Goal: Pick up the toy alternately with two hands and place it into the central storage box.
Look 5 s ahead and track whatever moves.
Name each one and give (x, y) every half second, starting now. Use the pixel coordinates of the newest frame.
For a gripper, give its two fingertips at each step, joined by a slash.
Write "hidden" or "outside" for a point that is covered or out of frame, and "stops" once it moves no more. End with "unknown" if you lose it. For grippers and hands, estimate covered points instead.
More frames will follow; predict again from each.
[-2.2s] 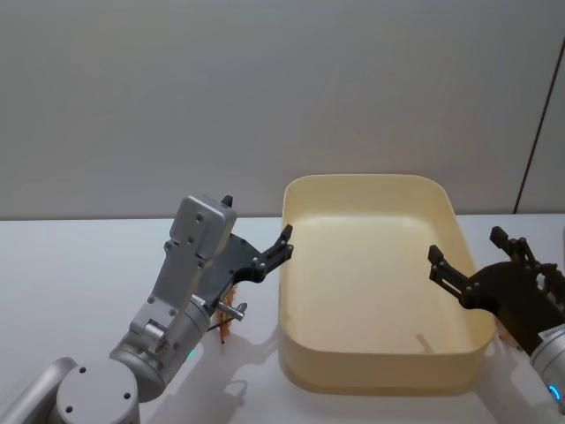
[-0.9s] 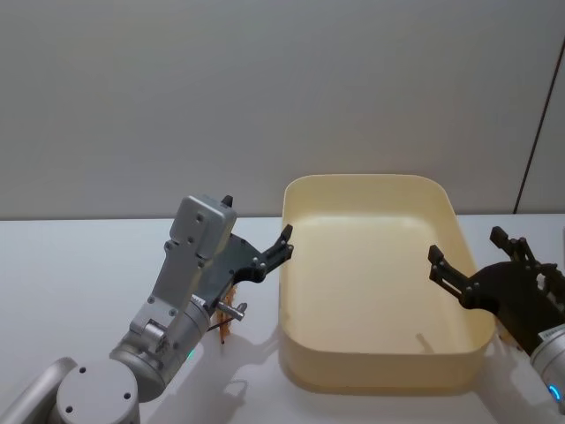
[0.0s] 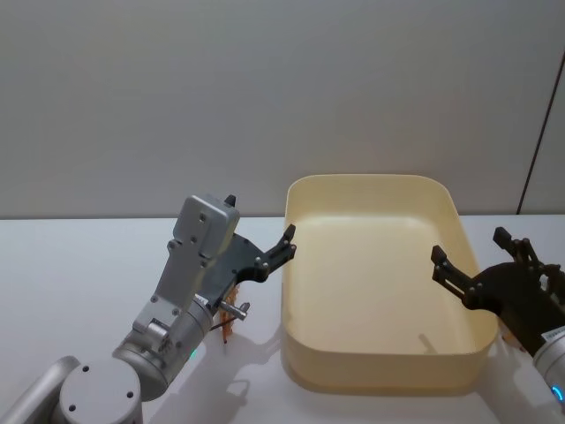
orange toy tiger: (226, 294) (226, 294) (226, 294) (226, 294) (226, 294) (226, 294) (222, 290) (222, 271) (239, 230) (277, 198) (318, 216)
left gripper: (231, 197)/(292, 227) (231, 208)/(291, 236) (216, 240)/(279, 260) (202, 260)/(265, 275) (192, 276)/(252, 285) (192, 280)/(241, 288) (202, 281)/(234, 286) (211, 266)/(233, 270) (227, 225)/(250, 231) (264, 193)/(287, 200) (294, 178)/(323, 188)

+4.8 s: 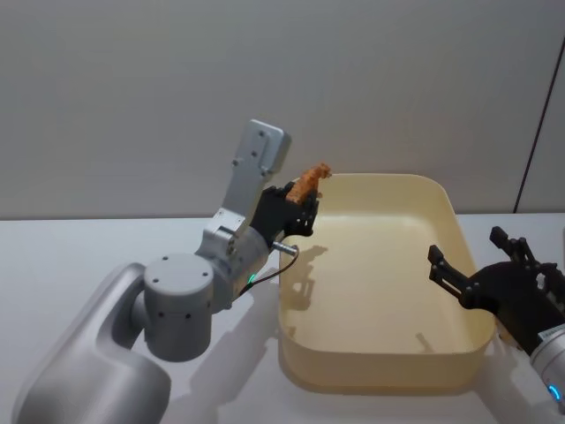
orange toy tiger: (304, 190) (339, 255) stops
yellow toy cow: (510, 309) (510, 309) (510, 309) (510, 309) (510, 309) (510, 309) (510, 309) (510, 308) (508, 306) (521, 273) (523, 218)
left gripper: (291, 184)/(313, 192) (298, 170)/(337, 182) (294, 165)/(350, 182) stops
right gripper: (433, 248)/(495, 230) (433, 248)/(495, 230) (435, 248)/(497, 230) (478, 260)/(536, 243) (526, 283)/(563, 266) (520, 297)/(563, 281) (501, 309)/(560, 293) (496, 311)/(539, 300) (496, 311)/(522, 302) (509, 278)/(536, 269) (508, 224)/(538, 216)

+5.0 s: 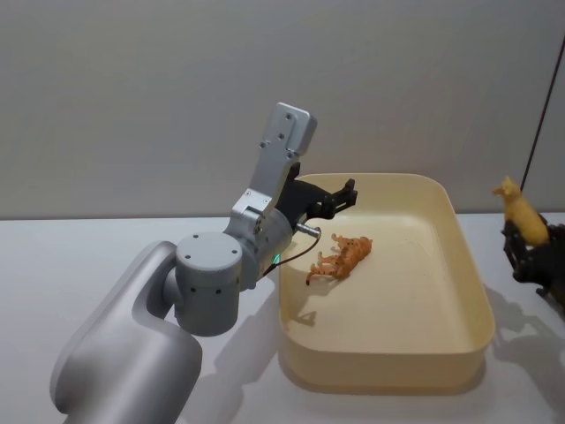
yellow toy cow: (523, 218) (461, 240) (386, 301) (352, 327) stops
black toy bear: (557, 287) (557, 287) hidden hidden (557, 287) (557, 287) (557, 287) (557, 287) (558, 287) (558, 276) (536, 246)
right gripper: (508, 224)/(538, 216) (456, 216)/(489, 208) (407, 212)/(449, 201) (421, 215)/(477, 201) (485, 225)/(537, 214) (544, 249)/(560, 238) (556, 268)/(563, 258) (548, 281)/(563, 270) (543, 287)/(563, 277) (542, 280)/(563, 271) (523, 244)/(552, 235)

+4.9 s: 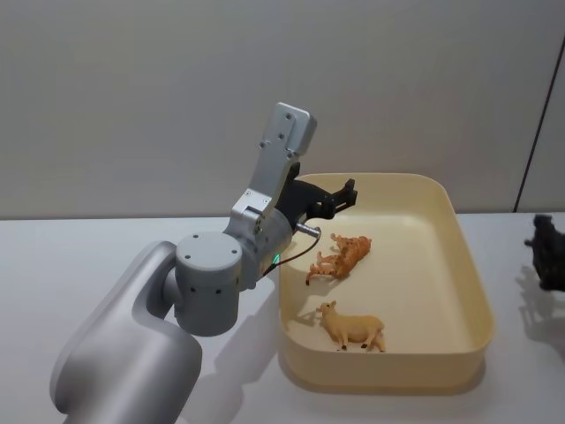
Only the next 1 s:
black toy bear: (549, 243) (484, 257) (420, 271)
right gripper: (535, 246)/(563, 238) (476, 232)/(508, 223) (417, 218)/(452, 207)

